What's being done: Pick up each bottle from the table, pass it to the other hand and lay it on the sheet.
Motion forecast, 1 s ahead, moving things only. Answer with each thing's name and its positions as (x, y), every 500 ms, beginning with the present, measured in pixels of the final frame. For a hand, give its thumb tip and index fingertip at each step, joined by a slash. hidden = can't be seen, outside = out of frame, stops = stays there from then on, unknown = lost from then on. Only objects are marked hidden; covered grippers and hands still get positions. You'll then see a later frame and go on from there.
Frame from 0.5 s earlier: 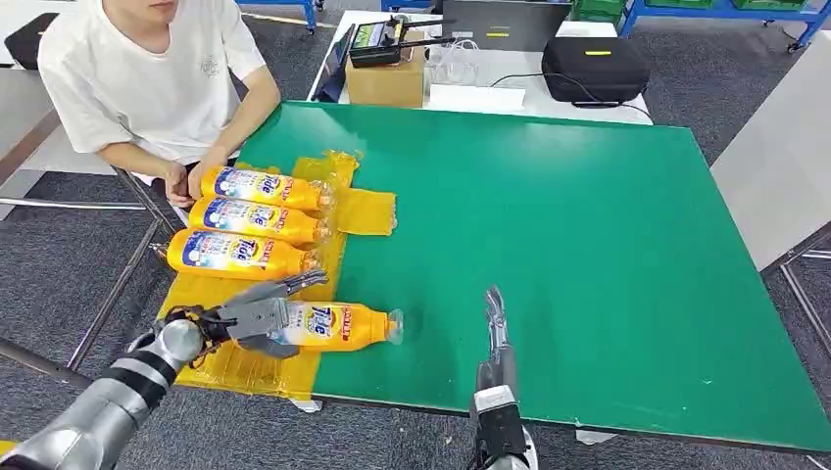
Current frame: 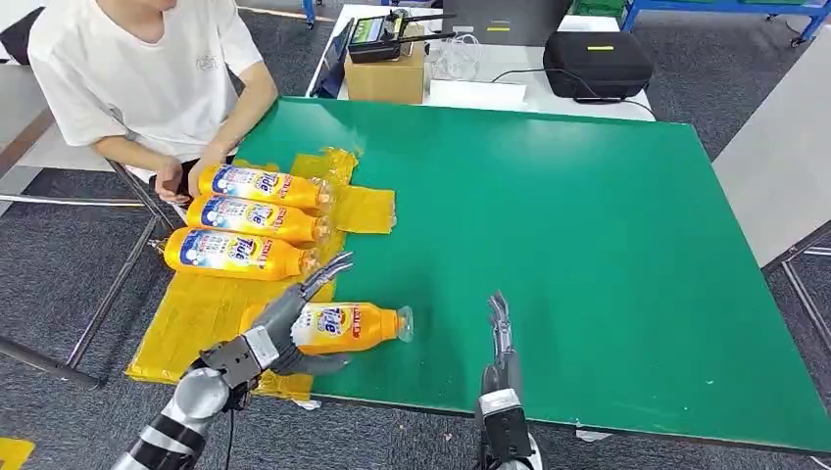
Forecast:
left robot hand: (349, 360)/(352, 254) (332, 317)/(291, 201) (286, 312)/(218, 249)
right robot hand: (488, 367)/(500, 292) (500, 374)/(517, 293) (527, 353)/(621, 291)
human hand on the left: (180, 187)/(187, 200) (256, 49)/(264, 67) (291, 64)/(310, 56)

